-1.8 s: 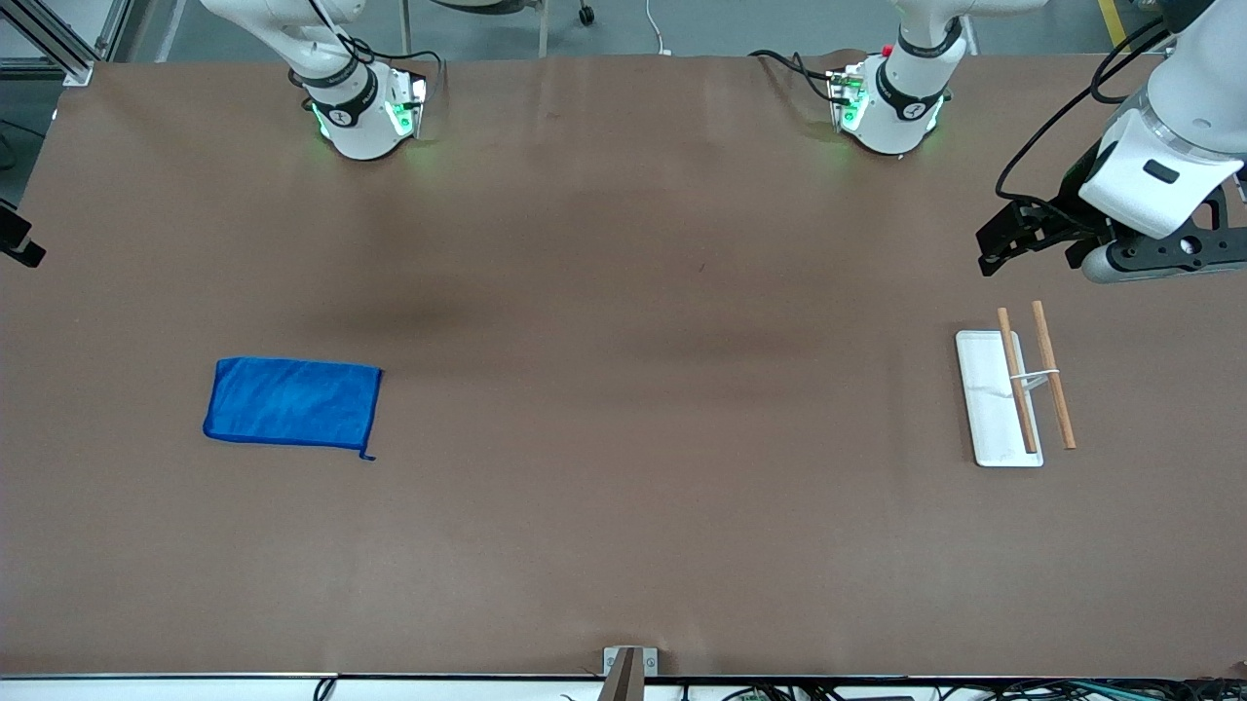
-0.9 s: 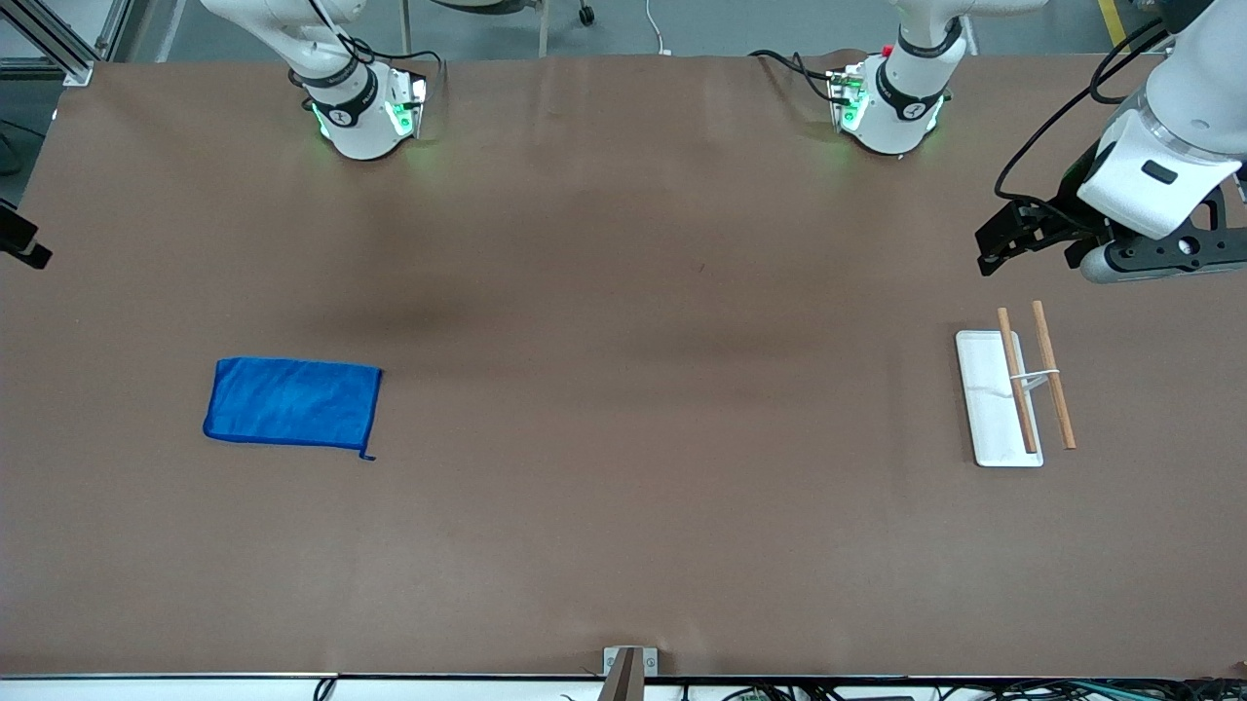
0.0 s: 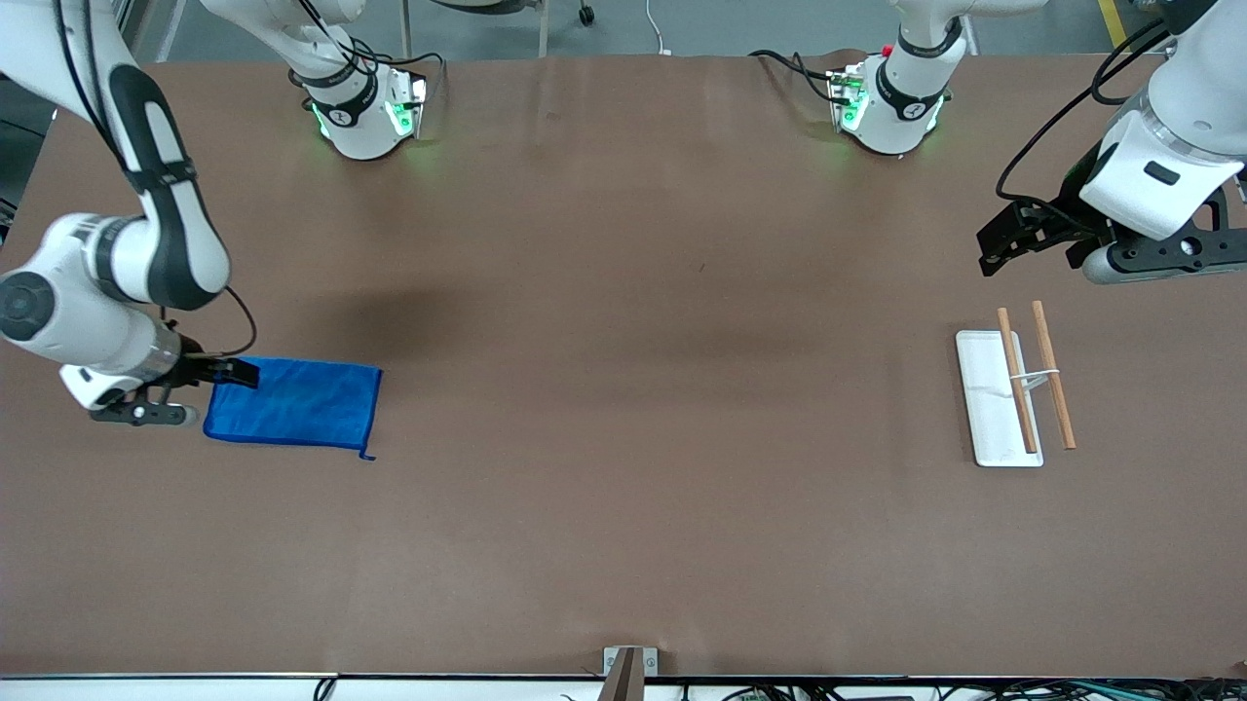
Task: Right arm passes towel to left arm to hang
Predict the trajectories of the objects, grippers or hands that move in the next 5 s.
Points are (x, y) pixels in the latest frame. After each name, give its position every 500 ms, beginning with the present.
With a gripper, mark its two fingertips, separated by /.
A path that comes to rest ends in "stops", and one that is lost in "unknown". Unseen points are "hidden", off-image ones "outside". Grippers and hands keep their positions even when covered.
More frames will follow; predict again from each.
blue towel: (292, 403) (292, 403) (294, 404) (281, 403) (257, 399) (310, 393) (453, 364) (579, 317) (637, 285) (652, 272) (660, 266)
robot's left gripper: (986, 270)/(1065, 263) (985, 270)/(1065, 263) (985, 270)/(1064, 263) (985, 270)/(1064, 263) (982, 270)/(1061, 263) (988, 280)/(1070, 272) (924, 263)/(1004, 274) (833, 268)/(887, 285) (763, 283)/(790, 294) (719, 288)/(733, 297) (680, 305)/(681, 314)
robot's right gripper: (195, 379)/(250, 382) (236, 394)/(286, 396) (256, 397)/(288, 397) (266, 391)/(271, 391) (227, 388)/(230, 388) (280, 382)/(284, 381) (444, 351)/(446, 350) (576, 295)/(578, 294) (637, 265)/(638, 265) (642, 264)/(643, 264) (664, 252)/(665, 251)

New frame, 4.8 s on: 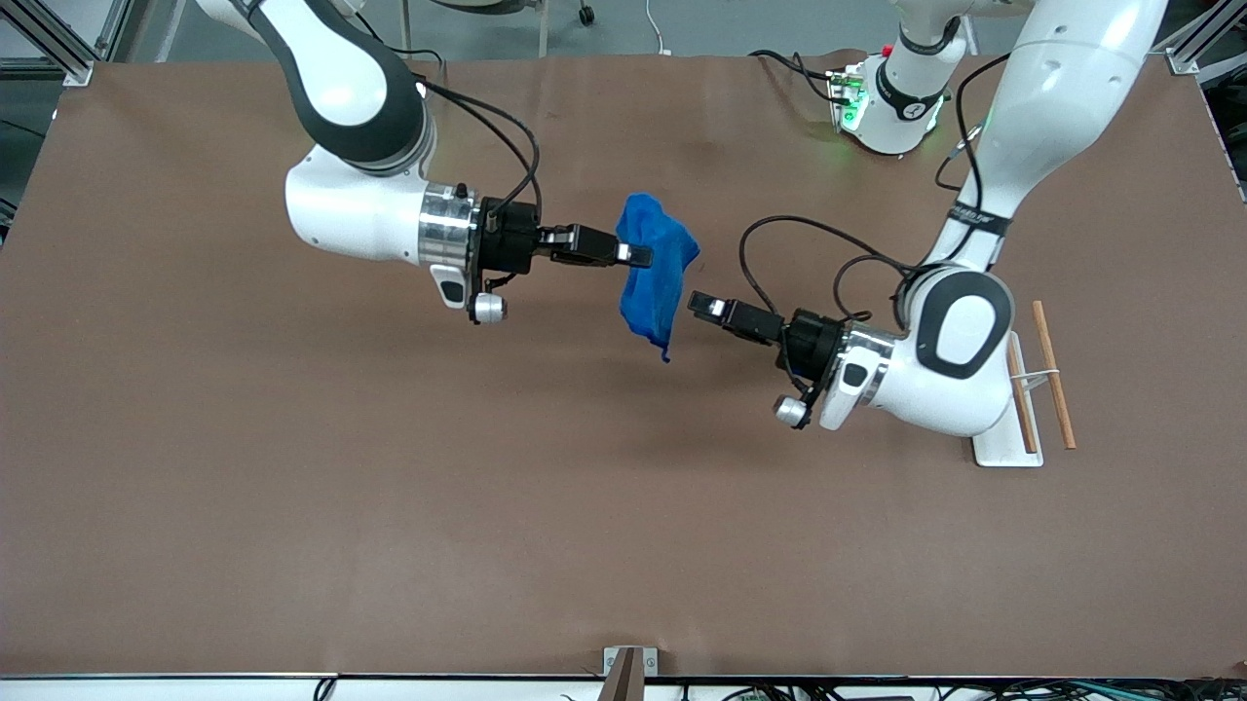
blue towel: (657, 269) (665, 262) (674, 256) (678, 251) (678, 251) (678, 255) (678, 258) (667, 290) (731, 338) (811, 359) (871, 353)
robot's left gripper: (689, 299)/(694, 307) (679, 312)/(673, 320) (678, 313)/(666, 323) (684, 286)/(668, 297) (700, 265)/(676, 276) (693, 260)/(677, 266) (689, 267)/(685, 268) (692, 285)/(690, 285) (723, 304)/(723, 304) (831, 335)/(832, 335) (890, 318)/(891, 318)
robot's right gripper: (654, 258)/(655, 257) (666, 250)/(667, 250) (674, 245)/(675, 245) (676, 242)/(676, 242) (676, 242)/(677, 241) (676, 242)/(676, 241) (675, 244)/(676, 243) (596, 294)/(609, 287) (378, 360)/(420, 351) (156, 377)/(219, 377) (32, 287)/(102, 293)

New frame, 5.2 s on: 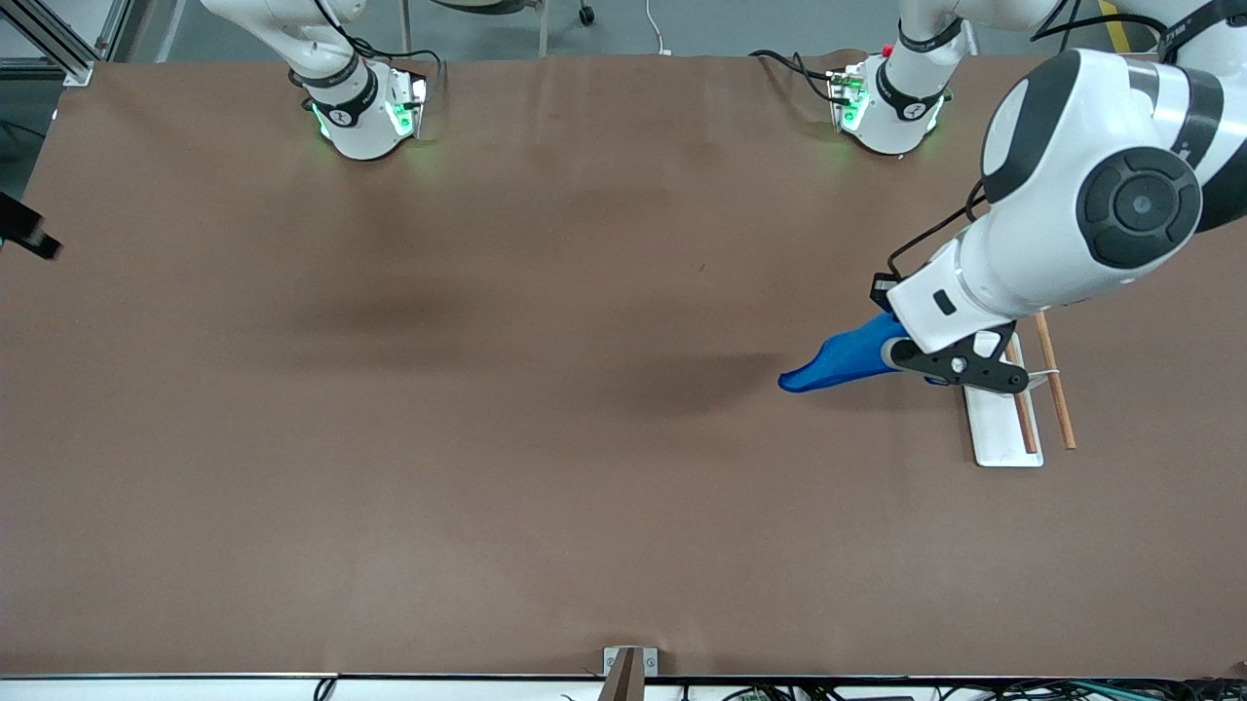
blue towel: (857, 352) (846, 339) (877, 348) (926, 364) (1006, 392) (1066, 397) (1086, 384) (1069, 382) (1030, 392) stops
robot's left gripper: (897, 314)/(898, 314) (869, 291)/(870, 291) (910, 279)/(912, 280) (942, 341)/(944, 341) (1028, 387)/(1029, 387) (1115, 370)/(1117, 370) (1158, 345)/(1159, 345) (1128, 359)/(1130, 359) (1098, 376)/(1138, 379) (1066, 364)/(1130, 364) (1007, 302)/(1083, 299)

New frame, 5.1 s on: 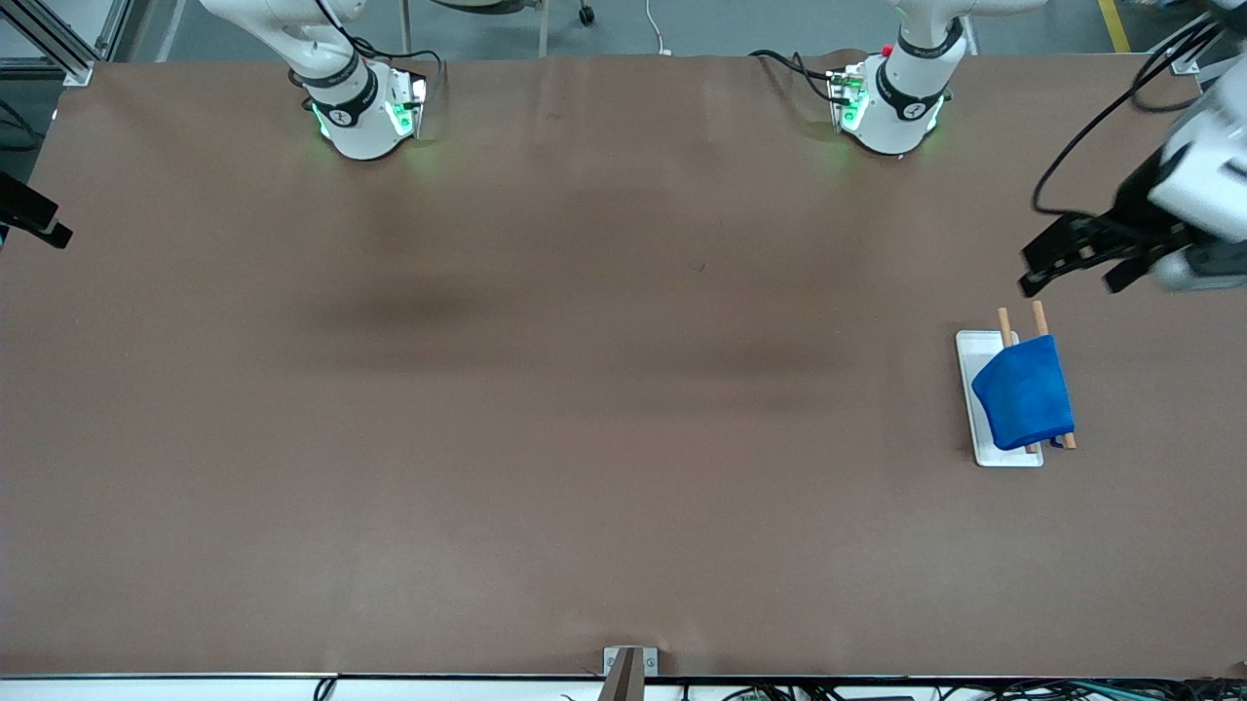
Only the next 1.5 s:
robot's left gripper: (1026, 292)/(1103, 288) (1065, 257)/(1148, 253) (1050, 257)/(1133, 252) (1045, 254)/(1130, 253)

